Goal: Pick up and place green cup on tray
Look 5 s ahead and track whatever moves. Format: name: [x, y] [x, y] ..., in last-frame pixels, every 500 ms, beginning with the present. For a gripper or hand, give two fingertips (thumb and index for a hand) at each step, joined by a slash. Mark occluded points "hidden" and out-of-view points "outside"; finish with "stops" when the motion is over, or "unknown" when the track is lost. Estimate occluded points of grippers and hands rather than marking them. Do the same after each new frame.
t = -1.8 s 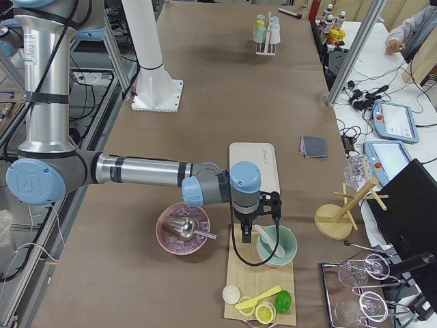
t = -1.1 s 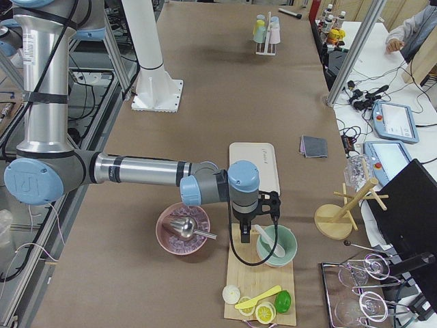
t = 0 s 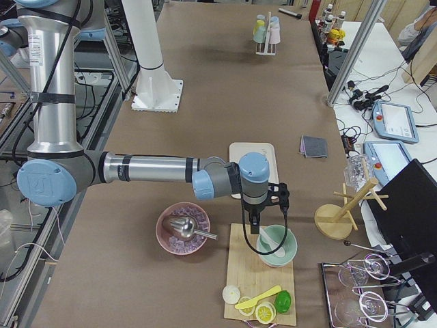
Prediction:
robot's left gripper: outside/[246, 5] outside/[246, 5] outside/[249, 4] [258, 5]/[256, 11] [261, 13]/[256, 19] [260, 18]/[252, 25] [254, 29]/[244, 38] [260, 28]/[247, 35] [255, 30]/[243, 34] [251, 32]/[239, 33] [250, 32]/[239, 32]
robot's right gripper: [255, 207]/[255, 230] [258, 200]/[259, 222] [267, 200]/[269, 221] [271, 193]/[271, 213] [263, 189]/[262, 208] [256, 191]/[256, 208] [251, 195]/[251, 208] [251, 195]/[252, 205] [251, 196]/[252, 203] stops

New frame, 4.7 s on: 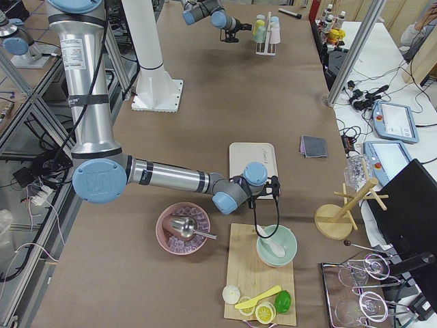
cream rectangular tray: [254, 170] [256, 167] [258, 164] [263, 154] [269, 139] [275, 123] [267, 109] [256, 94] [246, 86] [241, 91] [239, 94]
robot's left gripper: [250, 32]/[239, 32] [251, 33]/[240, 32] [252, 35]/[242, 32] [253, 37]/[244, 33] [254, 39]/[245, 34] [254, 40]/[246, 37] [255, 41]/[246, 37] [255, 42]/[247, 38] stops
robot's right gripper: [251, 197]/[251, 201] [251, 199]/[251, 199] [255, 194]/[255, 194] [265, 179]/[266, 180] [273, 159]/[273, 160] [274, 135]/[274, 136] [265, 111]/[265, 112] [251, 103]/[251, 104] [239, 105]/[239, 105] [236, 113]/[236, 114] [236, 116]/[236, 117]

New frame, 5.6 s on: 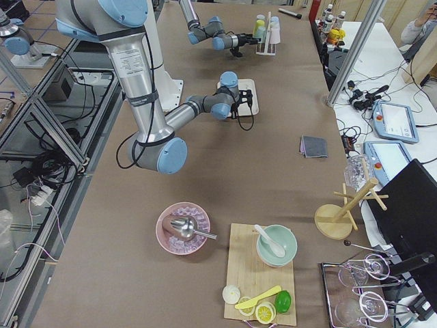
pale green cup: [259, 34] [259, 34] [259, 34] [260, 34] [260, 34] [260, 34] [261, 34] [261, 33] [261, 32] [261, 29] [261, 25]
robot's left gripper: [261, 41]/[253, 37] [262, 40]/[254, 37] [263, 40]/[255, 36] [263, 40]/[255, 36] [264, 39]/[256, 36] [264, 39]/[257, 35] [264, 38]/[259, 35] [265, 37]/[259, 34] [265, 36]/[260, 33] [265, 34]/[259, 31] [264, 30]/[258, 27]
robot's right gripper: [236, 117]/[236, 117] [236, 115]/[237, 119] [244, 109]/[244, 124] [265, 124]/[264, 140] [272, 162]/[274, 180] [247, 211]/[250, 233] [228, 229]/[228, 254] [229, 224]/[225, 249] [229, 224]/[224, 249] stops

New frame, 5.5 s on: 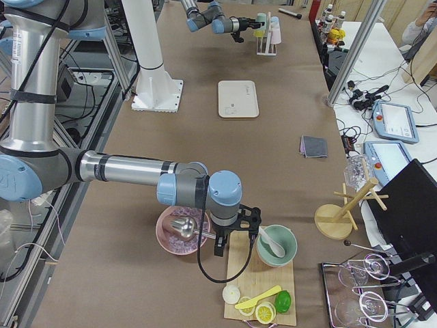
pale green cup: [260, 22] [263, 14] [267, 7] [268, 8] [269, 19] [270, 31] [267, 45] [263, 60] [256, 75] [245, 85] [244, 86]
robot's left gripper: [264, 26]/[258, 23] [268, 11]/[262, 10] [271, 3]/[266, 6] [271, 4]/[266, 13] [271, 15]/[266, 26] [272, 30]/[267, 41] [277, 52]/[273, 61] [269, 67]/[264, 73] [254, 81]/[248, 84] [248, 88]/[241, 92] [246, 89]/[238, 93]

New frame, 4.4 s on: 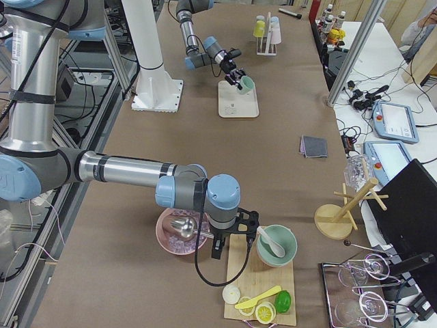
pale green cup: [245, 85] [244, 86] [244, 87] [243, 89] [243, 90] [242, 90] [241, 91] [239, 92] stops
robot's left gripper: [249, 87]/[242, 91] [246, 89]/[239, 93] [246, 90]/[238, 94] [247, 92]/[239, 97] [247, 92]/[239, 98] [246, 93]/[238, 98] [245, 93]/[236, 97] [245, 90]/[234, 97] [246, 86]/[234, 92] [260, 65]/[249, 72] [282, 36]/[271, 46]

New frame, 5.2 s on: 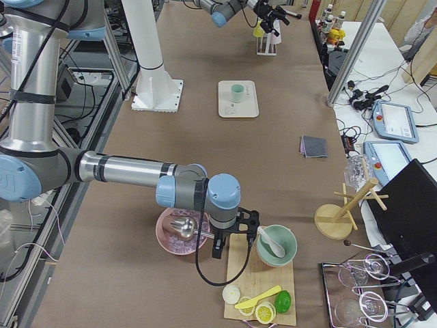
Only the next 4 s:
seated person's hand: [434, 17]/[436, 14] [434, 16]/[436, 12] [431, 14]/[431, 9] [428, 10]/[424, 6] outside outside outside outside outside
robot's left gripper: [288, 27]/[279, 37] [290, 12]/[282, 23] [274, 3]/[269, 12] outside/[249, 6] [244, 2]/[243, 8] stops

